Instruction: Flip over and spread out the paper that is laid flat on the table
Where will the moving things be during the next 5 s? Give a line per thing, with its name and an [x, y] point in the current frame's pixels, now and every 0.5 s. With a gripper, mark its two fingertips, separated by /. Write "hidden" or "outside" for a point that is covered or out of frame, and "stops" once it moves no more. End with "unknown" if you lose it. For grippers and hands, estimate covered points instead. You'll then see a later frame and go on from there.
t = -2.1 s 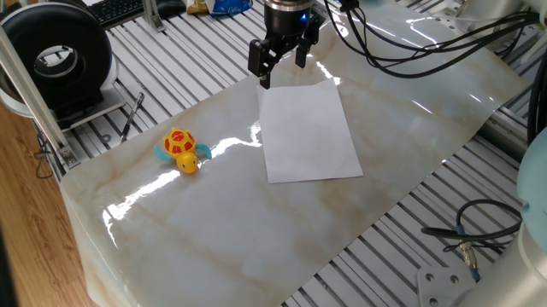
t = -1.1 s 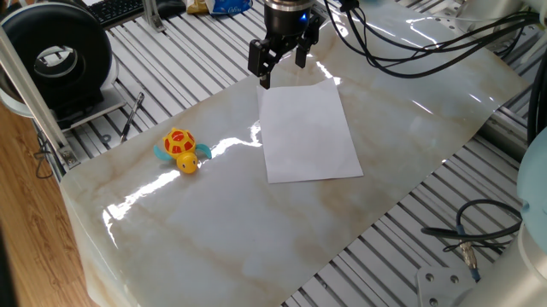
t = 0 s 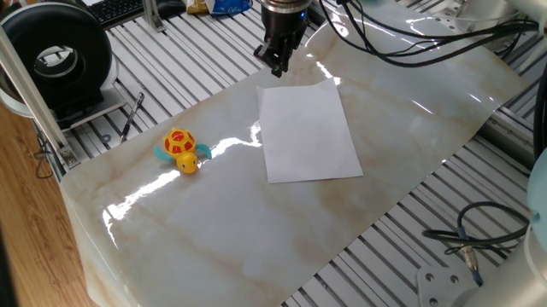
gripper: [276, 73]/[283, 67] [269, 77]/[279, 68] [280, 83]/[295, 68] [286, 91]/[301, 77] [306, 89]/[319, 76] [314, 85]/[325, 73] [319, 76]/[329, 64] [315, 68]/[326, 57] [313, 70]/[325, 58] [311, 71]/[323, 60] [316, 68]/[328, 57]

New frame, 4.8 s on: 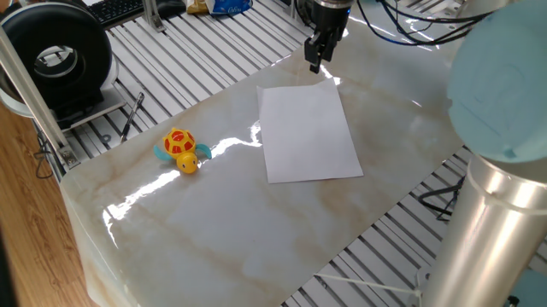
gripper: [314, 69]/[326, 58] [320, 67]/[331, 56] [320, 66]/[331, 55] [321, 66]/[333, 55] [324, 67]/[335, 56] [326, 69]/[337, 59] [327, 73]/[338, 62] [327, 75]/[338, 65] [325, 79]/[336, 70] stops

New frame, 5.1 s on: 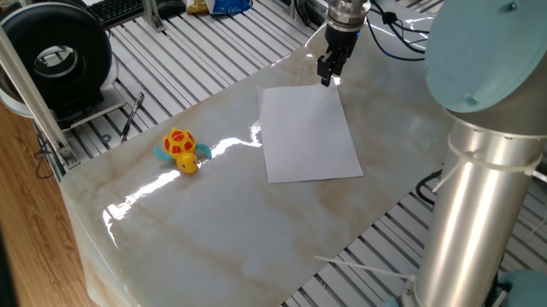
white paper sheet: [306, 133] [306, 133] [306, 133] [306, 133] [308, 132] [309, 131] [310, 129] [314, 127] [316, 126] [332, 121] [338, 116]
gripper: [324, 83]/[335, 74] [322, 86]/[333, 76] [321, 86]/[331, 78] [323, 85]/[328, 80] [324, 80]/[325, 80] [326, 73]/[326, 73] [326, 67]/[326, 67] [330, 62]/[331, 62] [329, 56]/[329, 56] [338, 49]/[338, 48] [335, 41]/[336, 40]

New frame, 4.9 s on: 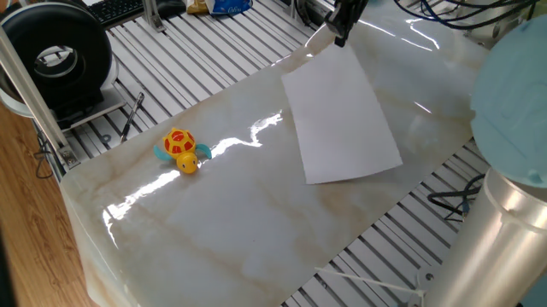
white paper sheet: [338, 118] [341, 109] [355, 99] [358, 96] [362, 92] [379, 73] [371, 63] [360, 61] [354, 64] [354, 60] [355, 57]
gripper: [339, 43]/[339, 43] [334, 40]/[334, 40] [349, 21]/[350, 21] [346, 16]/[346, 16] [349, 15]/[349, 15] outside outside outside outside stops

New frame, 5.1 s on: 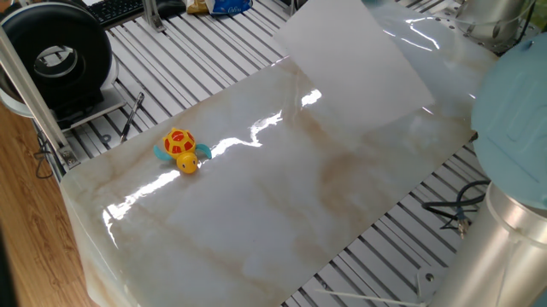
white paper sheet: [355, 57] [366, 48] [362, 42] [348, 47] [330, 53] [321, 56] [316, 57] [311, 67] [306, 107] [301, 133] [299, 136]
gripper: outside outside outside outside outside outside [296, 0]/outside [294, 1]/outside [294, 2]/outside [296, 2]/outside outside

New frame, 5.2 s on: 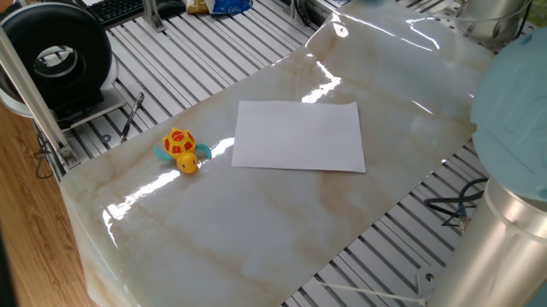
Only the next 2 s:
gripper: outside outside [308, 6]/[308, 6] [321, 17]/[321, 16] [309, 38]/[310, 38]

